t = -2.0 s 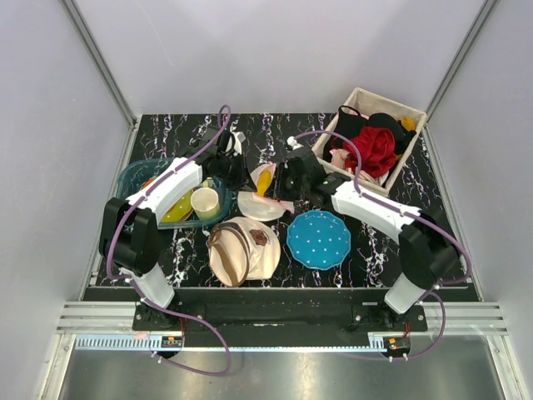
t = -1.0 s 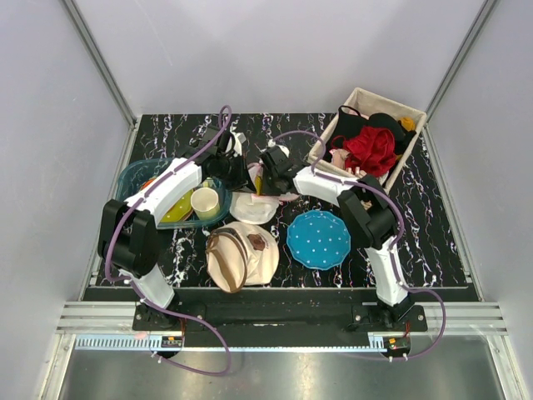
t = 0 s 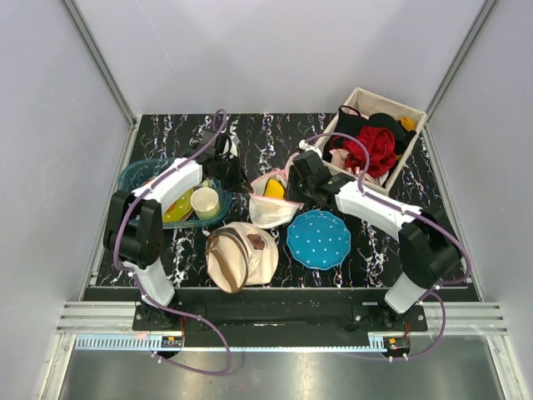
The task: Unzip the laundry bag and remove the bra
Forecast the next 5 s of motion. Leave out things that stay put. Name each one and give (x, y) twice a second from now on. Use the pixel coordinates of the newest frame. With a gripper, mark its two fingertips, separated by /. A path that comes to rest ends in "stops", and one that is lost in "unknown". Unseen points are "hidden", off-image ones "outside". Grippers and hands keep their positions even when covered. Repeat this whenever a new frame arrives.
white mesh laundry bag with pink zipper: (274, 197) (281, 204) (280, 204) (279, 202) (277, 195) (276, 197) (260, 193) (270, 197) (262, 196) (270, 194) (267, 197)
yellow bra with black straps: (273, 195) (276, 198) (276, 199) (276, 199) hidden (271, 197) (262, 190) hidden hidden (273, 189) (270, 192)
robot's left gripper: (253, 191)/(253, 191) (260, 198)/(260, 198) (259, 197)/(259, 197) (257, 196)/(257, 196) (258, 194)/(258, 194) (258, 191)/(258, 191) (265, 167)/(265, 167) (265, 170)/(265, 170) (265, 170)/(265, 170) (265, 180)/(265, 180) (261, 184)/(261, 184)
robot's right gripper: (285, 195)/(292, 195) (277, 183)/(284, 183) (275, 195)/(278, 195) (276, 173)/(276, 173) (278, 153)/(278, 153) (272, 173)/(278, 173) (266, 186)/(287, 186) (261, 184)/(285, 185) (276, 189)/(304, 189) (298, 167)/(324, 173) (266, 186)/(279, 188)

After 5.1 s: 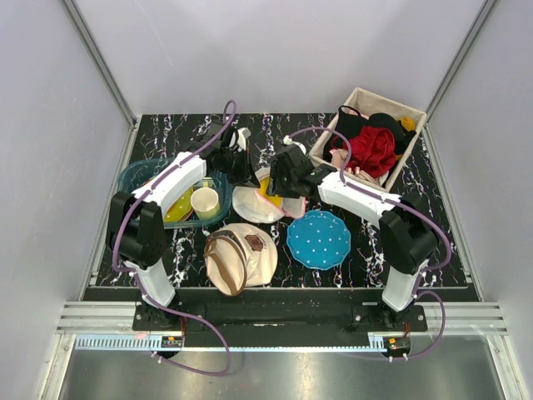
white mesh laundry bag with pink zipper: (266, 198) (268, 197) (269, 197) (273, 194) (284, 179) (280, 178) (276, 186) (278, 191) (287, 192) (275, 196) (270, 175)
yellow bra with black straps: (269, 193) (268, 193) (267, 193) (270, 190) (282, 173) (273, 174) (264, 181) (269, 176) (285, 154) (323, 138) (341, 125)
robot's left gripper: (259, 185)/(259, 185) (258, 187)/(258, 187) (258, 187)/(258, 187) (257, 188)/(257, 188) (253, 184)/(253, 184) (253, 187)/(253, 187) (261, 188)/(261, 188) (262, 188)/(262, 188) (261, 188)/(261, 188) (254, 181)/(254, 181) (250, 148)/(250, 148)
robot's right gripper: (268, 192)/(281, 193) (269, 182)/(282, 182) (272, 187)/(277, 187) (278, 184)/(278, 184) (300, 167)/(300, 167) (288, 165)/(288, 165) (272, 182)/(272, 182) (274, 175)/(274, 175) (307, 133)/(307, 133) (367, 115)/(367, 115) (401, 106)/(401, 106)

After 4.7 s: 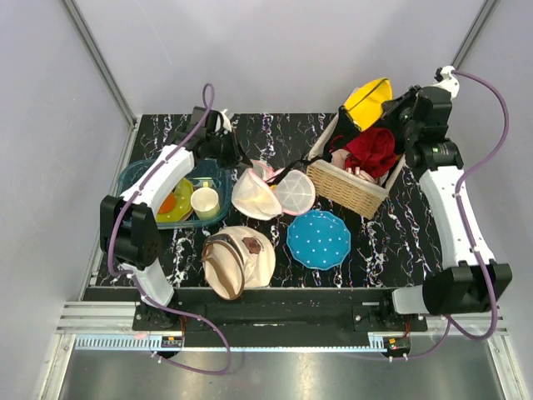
white mesh laundry bag with pink zipper: (272, 191) (269, 167) (267, 182) (264, 185) (253, 160) (252, 154) stops
yellow bra with black straps: (337, 132) (343, 121) (353, 88) (366, 77) (378, 101) (370, 121) (362, 128) (361, 130) (362, 130) (363, 131) (380, 124)
robot's left gripper: (252, 165)/(252, 165) (252, 158)/(252, 158) (251, 176)/(251, 176) (251, 155)/(251, 155) (245, 125)/(245, 125) (232, 130)/(245, 121) (227, 138)/(247, 125) (220, 134)/(242, 124) (220, 144)/(241, 133) (219, 148)/(241, 138) (220, 151)/(241, 141)
robot's right gripper: (386, 104)/(386, 104) (400, 93)/(400, 93) (419, 13)/(419, 13) outside (443, 63)/(443, 63) (425, 97)/(425, 97) (408, 107)/(408, 107) (382, 115)/(405, 130) (321, 132)/(350, 138) (315, 146)/(336, 147) (350, 136)/(350, 136)

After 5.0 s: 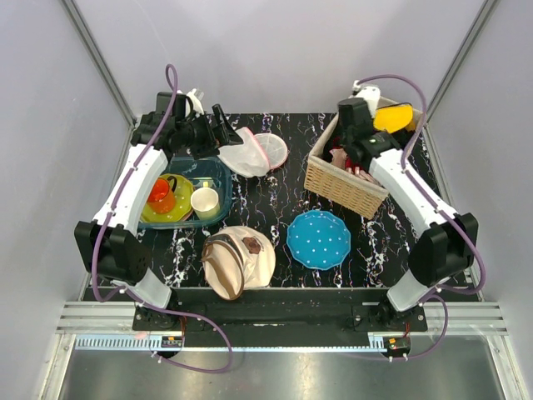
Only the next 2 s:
yellow bra with black straps: (381, 123) (381, 129) (383, 132) (377, 135) (375, 137)
robot's left gripper: (220, 151)/(241, 141) (220, 152)/(241, 142) (221, 155)/(242, 145) (222, 157)/(243, 147) (216, 170)/(237, 165)
robot's right gripper: (356, 134)/(356, 134) (375, 133)/(375, 133) (364, 142)/(370, 145) (368, 112)/(395, 123) (378, 134)/(407, 147)

